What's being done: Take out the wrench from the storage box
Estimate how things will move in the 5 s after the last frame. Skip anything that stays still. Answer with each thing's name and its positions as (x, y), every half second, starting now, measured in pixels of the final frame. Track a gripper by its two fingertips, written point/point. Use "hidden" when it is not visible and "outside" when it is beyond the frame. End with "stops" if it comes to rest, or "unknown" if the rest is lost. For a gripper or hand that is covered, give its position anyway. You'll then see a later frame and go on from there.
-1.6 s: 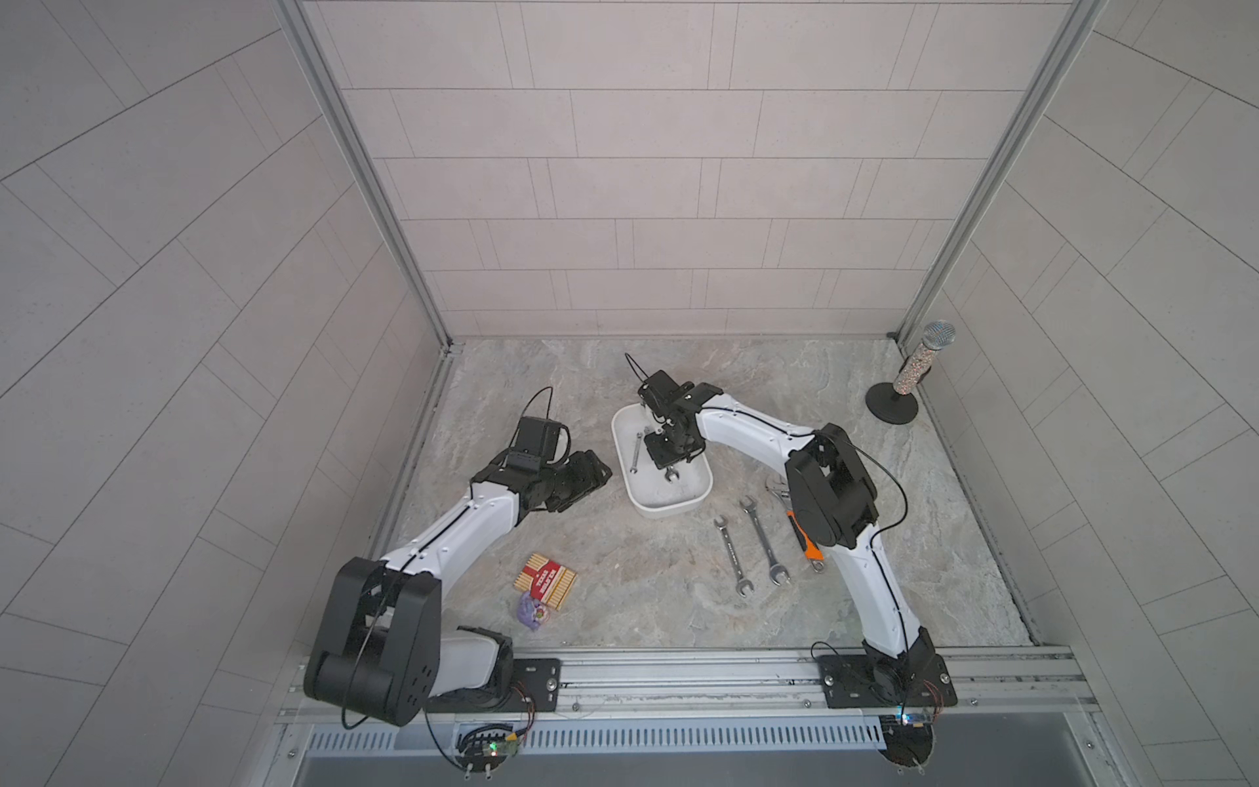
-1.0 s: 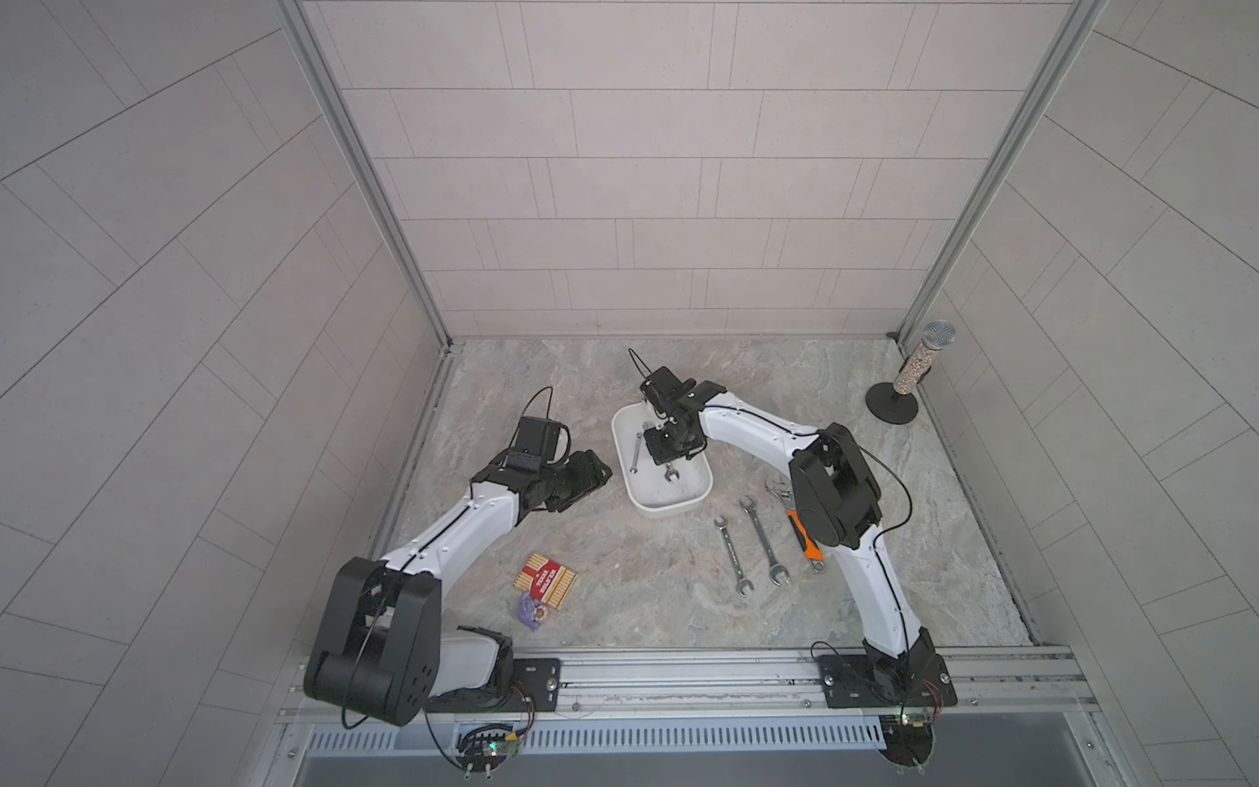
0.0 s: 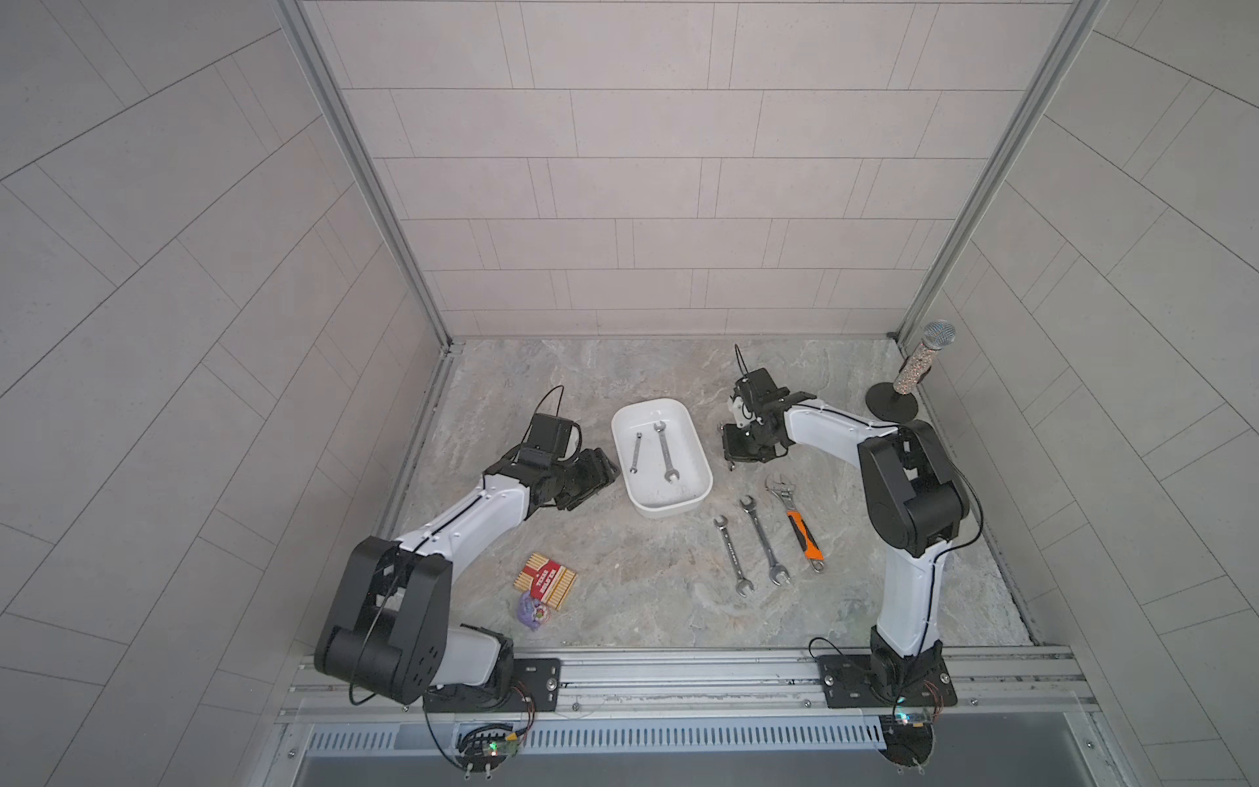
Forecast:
right gripper: (726, 454)/(734, 454) (700, 450)/(710, 450) (674, 446)/(685, 446) (664, 465)/(677, 462) stops

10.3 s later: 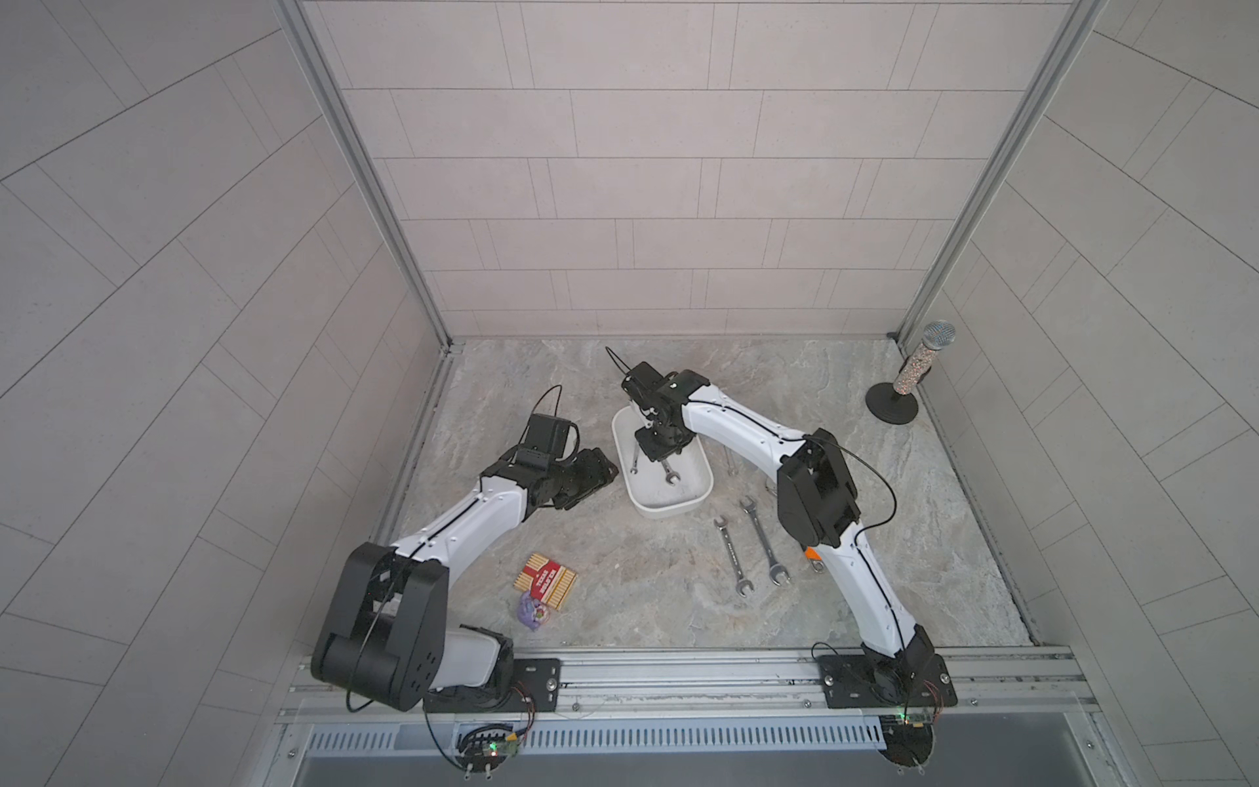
larger silver wrench: (659, 454) (659, 454) (661, 453) (664, 453) (665, 453) (666, 454) (668, 457) (664, 445) (674, 431) (737, 418) (736, 441)
right gripper: (653, 458)/(667, 454) (653, 458)/(665, 454) (651, 451)/(663, 447) (654, 449)/(664, 445) (655, 449)/(665, 445) (659, 455)/(669, 451) (666, 464)/(674, 461) (663, 454)/(671, 450) (672, 438)/(680, 434) (733, 418)/(741, 417) (742, 439)/(749, 437)

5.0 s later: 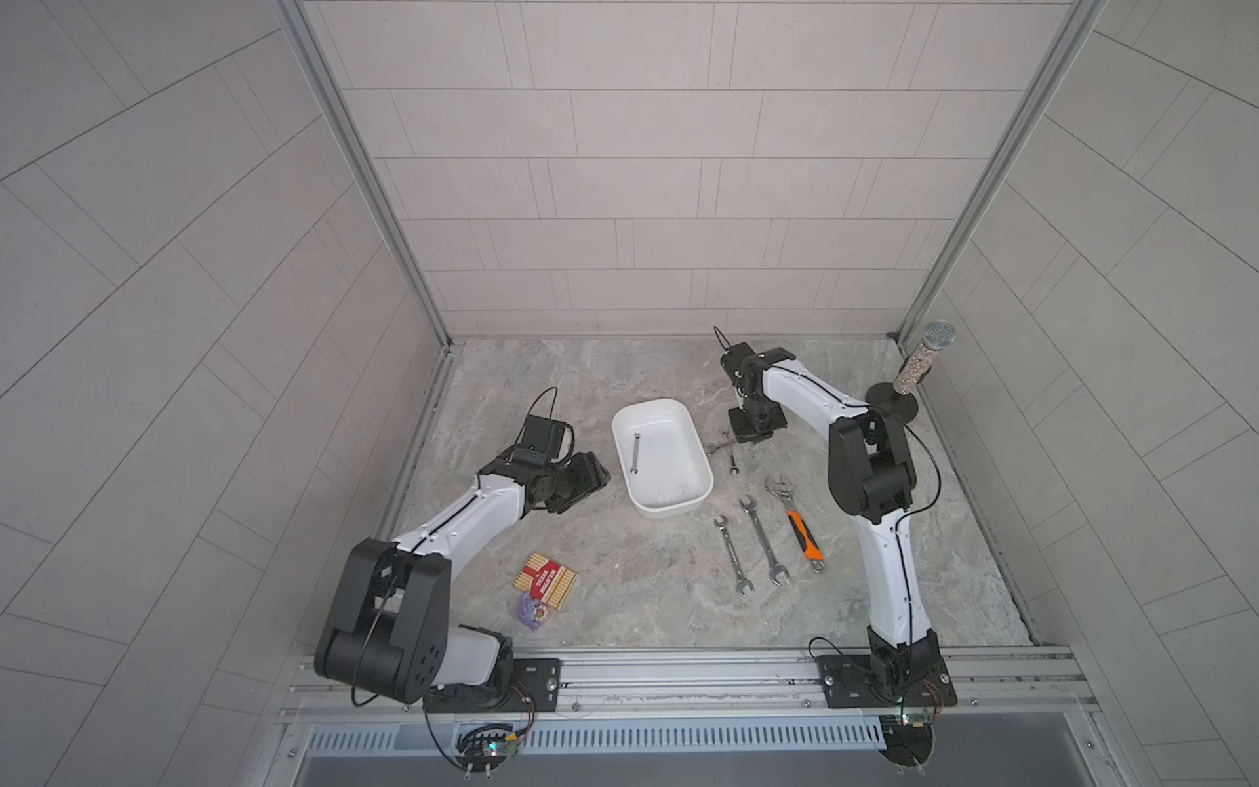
right gripper: (742, 439)/(749, 437) (742, 439)/(748, 439) (737, 439)/(745, 442) (734, 434)/(742, 438) (734, 429)/(742, 432) (739, 429)/(746, 430) (749, 431)/(757, 431) (751, 430)/(762, 430) (681, 435)/(695, 434) (632, 449)/(646, 446) (637, 460)/(649, 456)

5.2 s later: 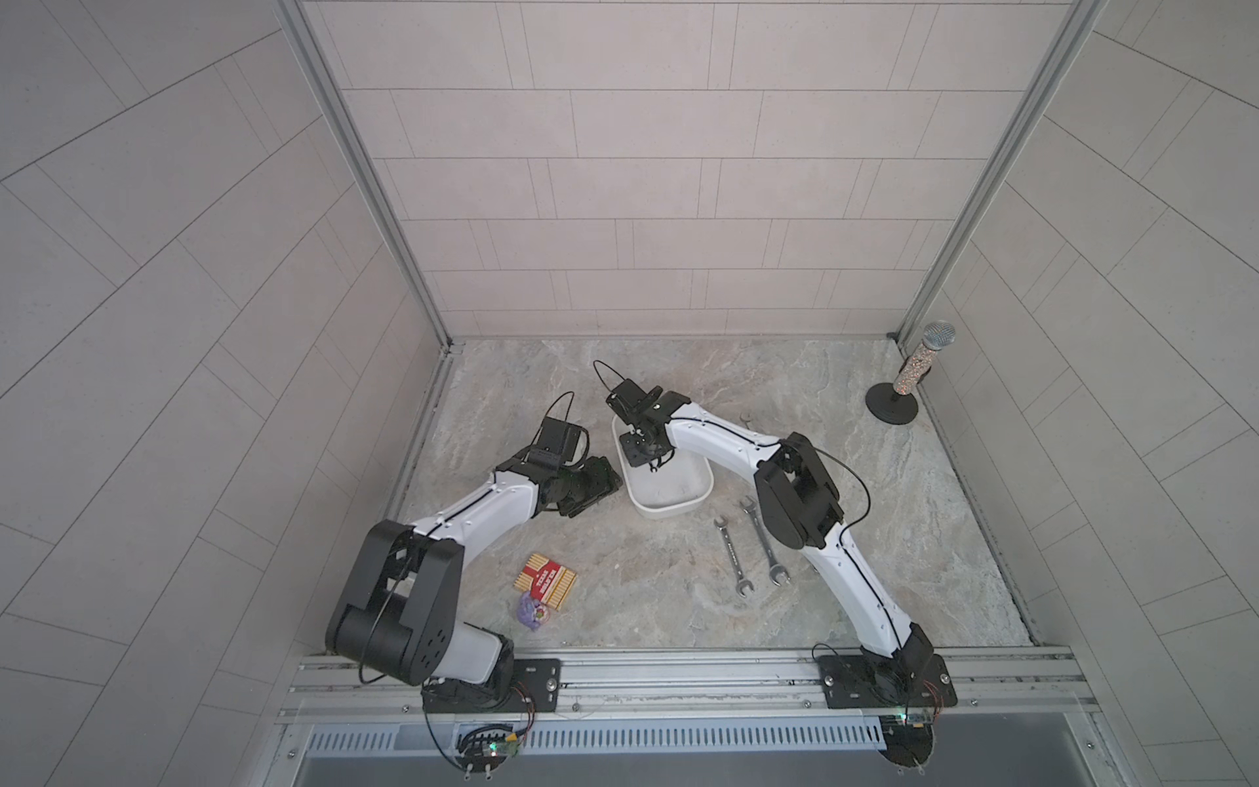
small silver wrench: (647, 453) (656, 457) (659, 461) (661, 462) (661, 458) (669, 443) (718, 433) (722, 460) stops
left gripper: (620, 484)/(612, 468) (620, 484)/(612, 468) (622, 482)/(612, 466) (622, 480)/(612, 464) (622, 478)/(612, 464) (618, 478)/(610, 464) (618, 478)/(610, 464) (618, 480)/(610, 464) (599, 476)/(590, 465) (556, 466)/(544, 464) (540, 454)/(528, 453)
right gripper: (641, 462)/(653, 458) (650, 462)/(659, 458) (654, 464)/(662, 460) (657, 468)/(665, 464) (659, 466)/(667, 462) (665, 451)/(673, 447) (714, 441)/(722, 437) (719, 465)/(727, 462) (729, 458)/(740, 455) (768, 439)/(781, 435) (809, 448)/(819, 444)

